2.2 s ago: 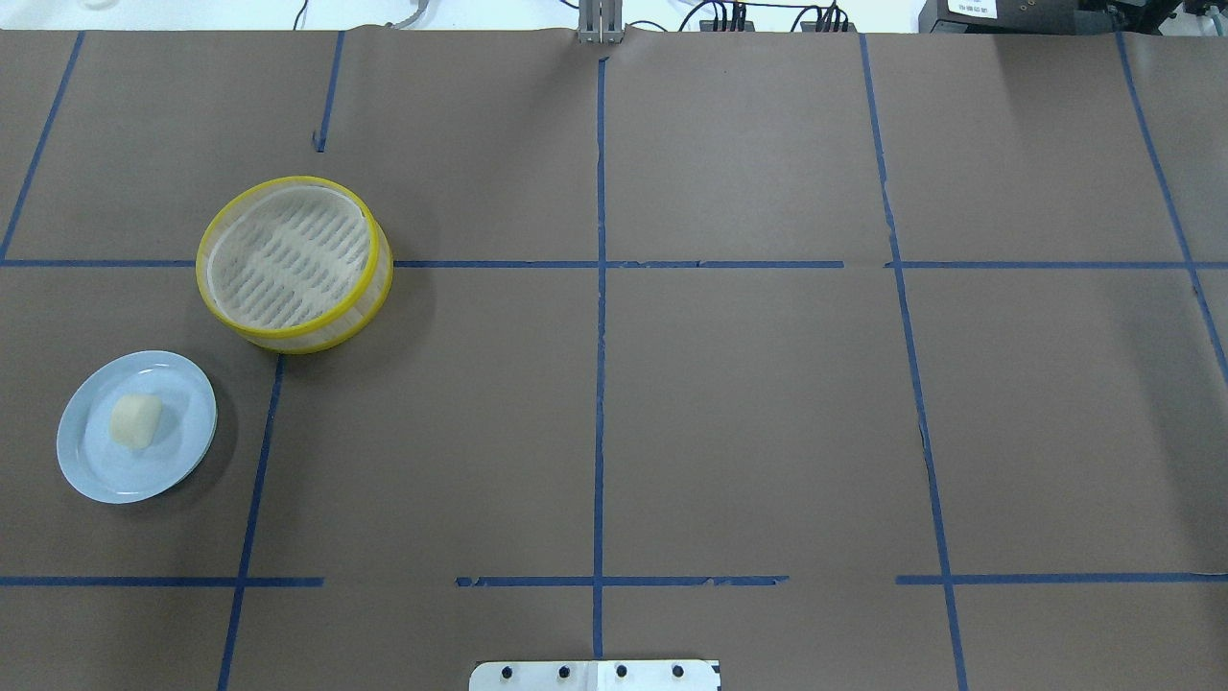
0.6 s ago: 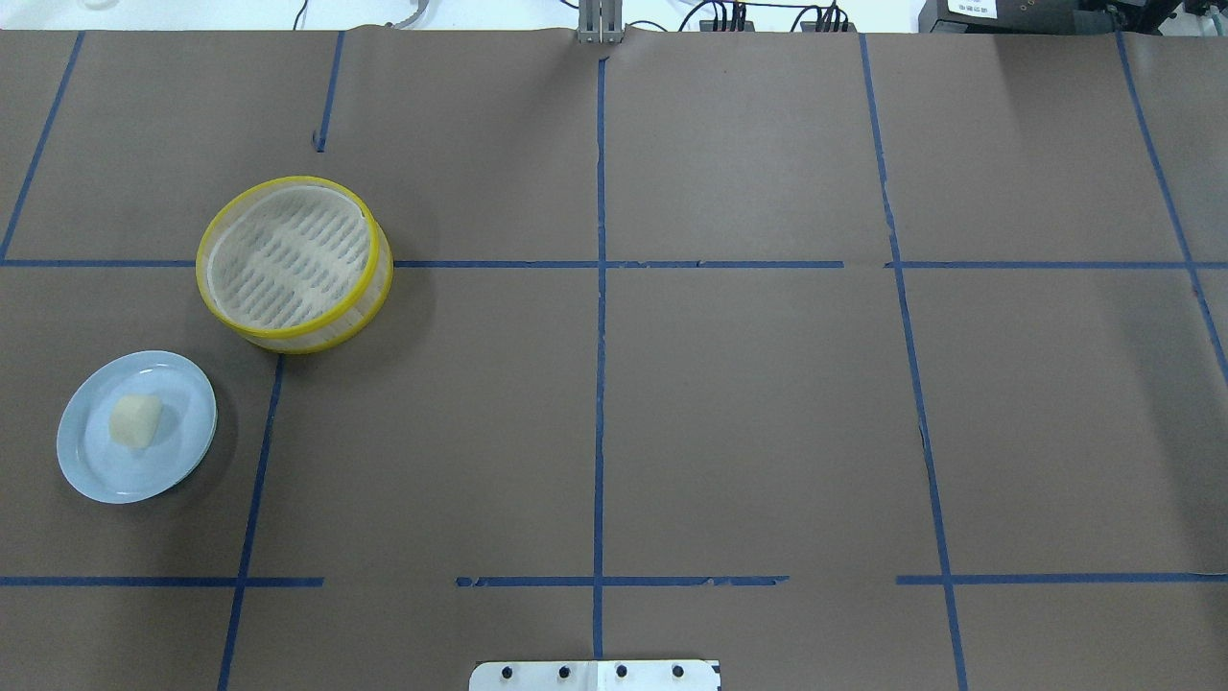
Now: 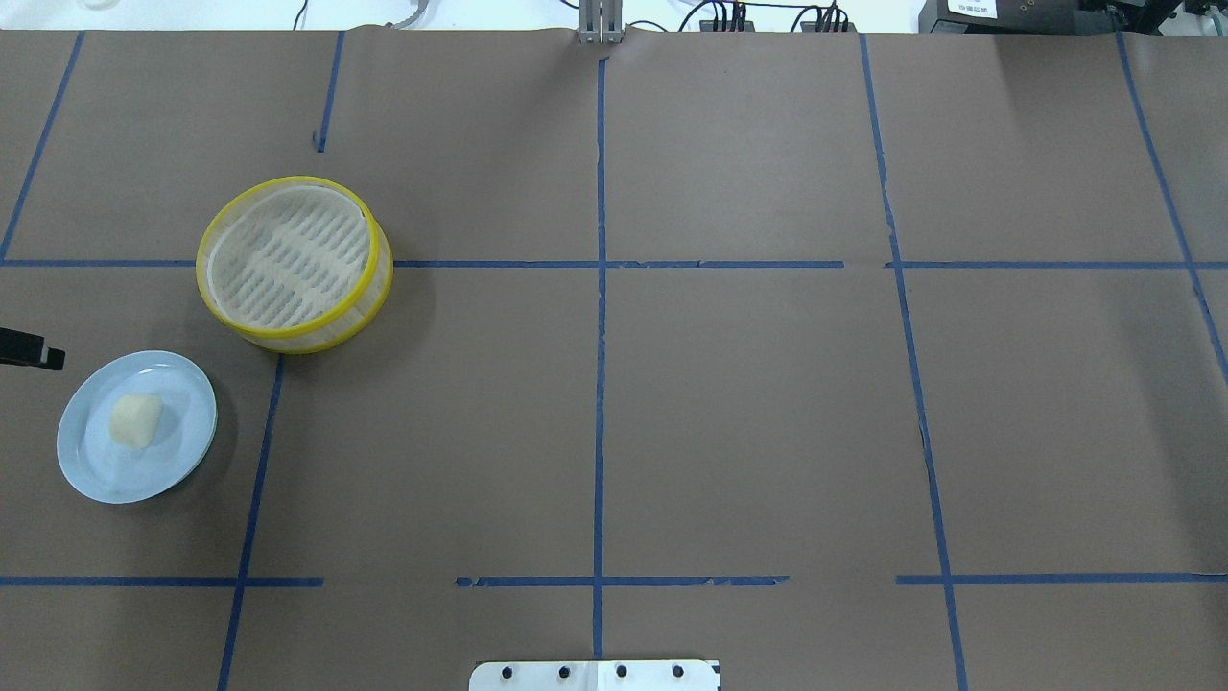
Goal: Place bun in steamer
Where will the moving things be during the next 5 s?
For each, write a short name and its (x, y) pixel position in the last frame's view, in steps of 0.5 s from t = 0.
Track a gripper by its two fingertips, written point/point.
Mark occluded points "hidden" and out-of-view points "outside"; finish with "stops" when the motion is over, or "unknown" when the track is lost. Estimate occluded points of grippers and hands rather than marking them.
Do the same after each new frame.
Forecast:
white bun: (134, 420) (134, 420) (134, 420) (134, 420) (134, 420) (134, 420) (134, 421) (150, 392) (197, 301) (237, 236) (265, 229)
robot's left gripper: outside/(53, 359) (50, 417)/(118, 417) (69, 423)/(140, 425) (86, 415)/(157, 419) (101, 410)/(162, 413) (112, 411)/(160, 414) (116, 417)/(157, 420) (149, 415)/(157, 415) (173, 328)/(180, 328) (251, 226)/(257, 225) (269, 226)/(278, 225)

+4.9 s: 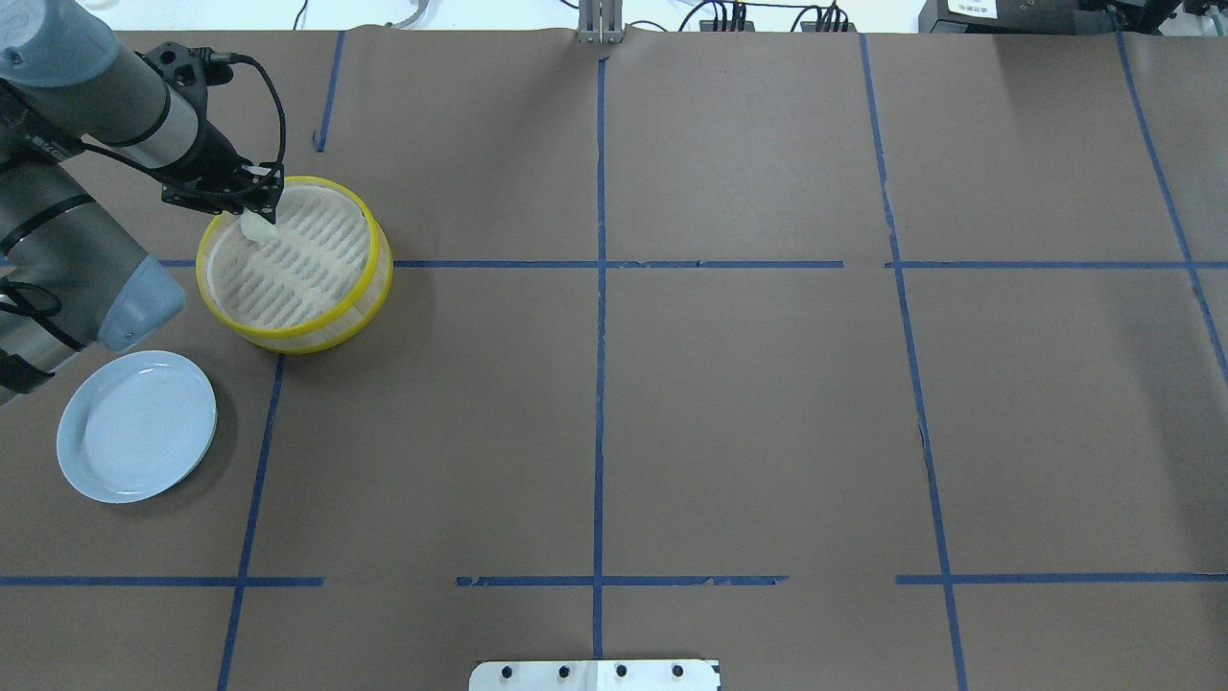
white bun: (257, 219) (280, 252) (282, 263) stops
robot's left gripper: (262, 219)/(269, 218) (282, 251)/(296, 250) (279, 263)/(301, 262) (278, 265)/(305, 264) (276, 268)/(309, 267) (248, 253)/(303, 251) (120, 188)/(202, 194) outside outside outside outside

